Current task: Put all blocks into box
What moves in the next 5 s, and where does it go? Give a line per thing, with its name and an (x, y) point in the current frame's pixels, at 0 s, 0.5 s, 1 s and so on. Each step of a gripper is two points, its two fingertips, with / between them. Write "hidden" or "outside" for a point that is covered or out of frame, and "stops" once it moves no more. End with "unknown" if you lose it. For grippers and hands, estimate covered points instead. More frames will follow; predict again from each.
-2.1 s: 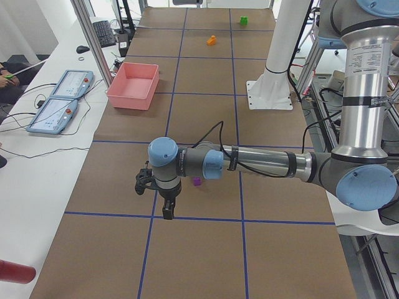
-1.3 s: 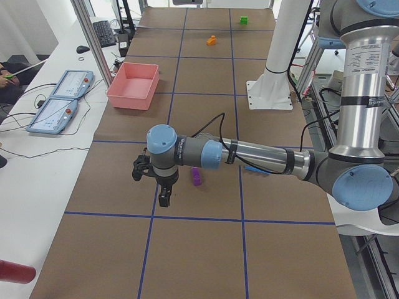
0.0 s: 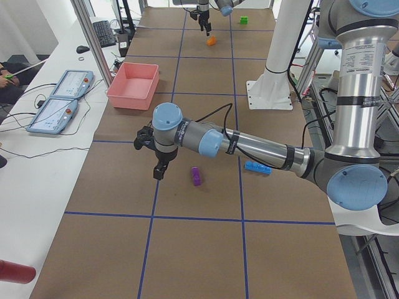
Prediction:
orange block: (211, 40) (211, 41) (209, 39) (203, 32) (198, 26) (190, 20) (179, 16) (169, 16) (161, 22) (153, 29) (146, 36)
robot's left gripper: (161, 177)/(171, 159) (160, 175)/(170, 157) (161, 174)/(171, 156) (163, 172)/(174, 155) (170, 170)/(183, 156) (181, 169)/(196, 158) (190, 171)/(205, 161) (188, 176)/(203, 167) (188, 180)/(204, 172) (193, 182)/(208, 174) (196, 180)/(206, 174)
robot's right gripper: (208, 37)/(203, 32) (214, 42)/(209, 38) (216, 43)/(213, 40) (214, 36)/(212, 34) (205, 27)/(204, 26) (193, 24)/(193, 23) (182, 20)/(182, 20) (173, 16)/(174, 17) (166, 25)/(167, 25) (157, 32)/(158, 31) (150, 38)/(151, 37)

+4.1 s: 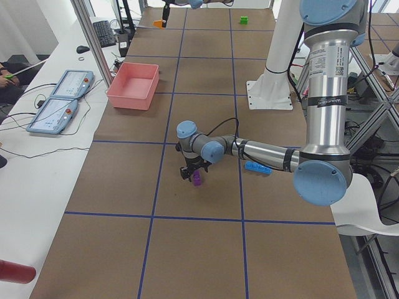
orange block: (158, 24) (151, 31) (144, 38) (137, 46) (137, 62) (137, 78) (138, 86) stops
purple block: (196, 176) (198, 174) (200, 171) (201, 167) (190, 153) (180, 138) (171, 118) (155, 96) (135, 74) (129, 71) (127, 75)
robot's left gripper: (190, 180)/(205, 172) (193, 183)/(208, 174) (199, 178)/(204, 174) (200, 169)/(205, 165) (191, 156)/(196, 152) (180, 139)/(184, 134) (171, 110)/(174, 104) (161, 90)/(162, 84) (140, 78)/(141, 72) (135, 72)/(136, 67) (132, 80)/(133, 76)
robot's right gripper: (164, 28)/(164, 27) (155, 34)/(155, 33) (148, 40)/(149, 39) (140, 54)/(141, 52) (138, 70)/(138, 67) (139, 74)/(140, 70) (139, 64)/(141, 57) (145, 50)/(146, 43) (149, 43)/(148, 36) (152, 45)/(149, 39) (150, 50)/(147, 44)

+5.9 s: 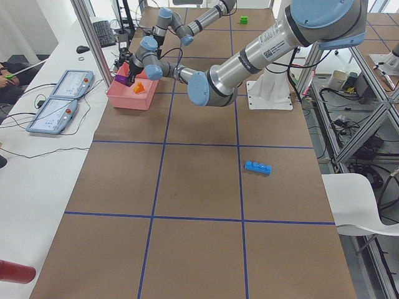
purple block: (123, 80) (127, 89) (130, 96) stops
small blue block: hidden hidden hidden hidden hidden hidden hidden (152, 47) (147, 56) (143, 67) (145, 75)
robot's left gripper: (127, 85)/(128, 81) (126, 84)/(128, 74) (127, 79)/(128, 68) (127, 74)/(129, 62) (130, 67)/(131, 54) (140, 68)/(142, 55) (158, 88)/(159, 74) (174, 113)/(177, 99) (188, 131)/(193, 118) (213, 156)/(218, 143) (231, 169)/(237, 155)
robot's right gripper: (155, 63)/(151, 57) (157, 67)/(153, 61) (157, 69)/(153, 64) (155, 71)/(151, 66) (154, 72)/(152, 67) (152, 70)/(151, 68) (151, 61)/(150, 59) (148, 48)/(147, 46) (140, 54)/(139, 52) (139, 68)/(138, 65) (139, 73)/(139, 68)

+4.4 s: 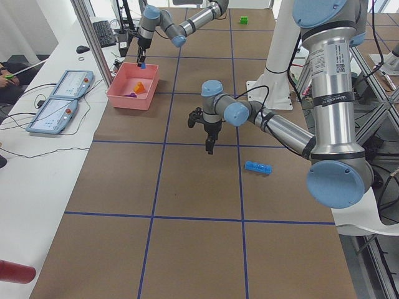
long blue block: (258, 168) (258, 168) (258, 168) (258, 168) (258, 168) (258, 166) (255, 156) (243, 129) (224, 113) (209, 99) (196, 88)
small blue block: (143, 65) (145, 74) (147, 82) stops
robot's left gripper: (209, 153)/(214, 140) (229, 169)/(235, 155) (246, 165)/(249, 151) (253, 171)/(257, 158) (255, 171)/(258, 159) (256, 167)/(257, 162) (255, 153)/(256, 148) (242, 129)/(242, 124) (222, 112)/(223, 106) (208, 101)/(208, 95) (197, 90)/(197, 84)
robot's right gripper: (139, 66)/(138, 63) (140, 73)/(139, 69) (139, 69)/(138, 61) (146, 58)/(145, 52) (151, 46)/(150, 41) (153, 34)/(152, 30) (161, 22)/(160, 18) (170, 19)/(169, 15) (187, 21)/(187, 16) (206, 22)/(207, 16) (223, 22)/(223, 16)

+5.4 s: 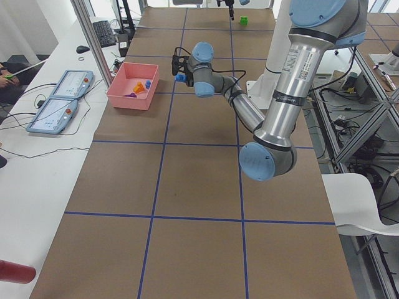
long blue block: (186, 79) (177, 72) (168, 64) (161, 59) (156, 55) (150, 50) (145, 57) (141, 73) (137, 88) (135, 93) (135, 93)
green block: (244, 20) (244, 20) (244, 20) (244, 19) (245, 18) (245, 17) (243, 15) (237, 11) (232, 7) hidden hidden
robot's left gripper: (186, 82)/(187, 77) (176, 72)/(176, 67) (170, 66)/(170, 61) (162, 61)/(162, 56) (156, 56)/(156, 51) (149, 52)/(149, 47) (144, 54)/(144, 49) (136, 69)/(135, 65) (133, 76)/(133, 68) (138, 69)/(136, 55) (154, 74)/(151, 60)
robot's right gripper: (234, 21)/(234, 15) (240, 21)/(239, 16) (243, 22)/(243, 17) (244, 23)/(244, 19) (245, 23)/(245, 21) (246, 22)/(246, 20) (247, 18)/(246, 16) (240, 14)/(240, 12) (234, 9)/(233, 7) (220, 4)/(219, 2) outside

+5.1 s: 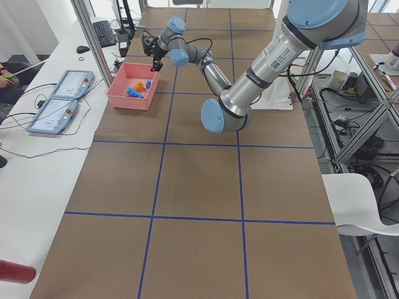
green block: hidden hidden hidden (141, 35) (136, 50) (132, 63) (129, 71) (127, 80) (126, 83) stops
robot's left gripper: (157, 81)/(154, 66) (154, 105)/(153, 92) (149, 128)/(150, 115) (144, 143)/(147, 132) (145, 160)/(151, 148) (160, 175)/(166, 161) (168, 186)/(175, 169) (169, 192)/(177, 174) (173, 197)/(181, 177) (171, 201)/(179, 181) (172, 206)/(180, 185)
robot's right gripper: outside outside (154, 12)/(153, 9) (141, 39)/(141, 35) (135, 56)/(136, 52) (132, 63)/(133, 59) (131, 59)/(132, 52) (143, 44)/(143, 36) (160, 28)/(159, 22) (178, 24)/(177, 18) (189, 19)/(189, 14)

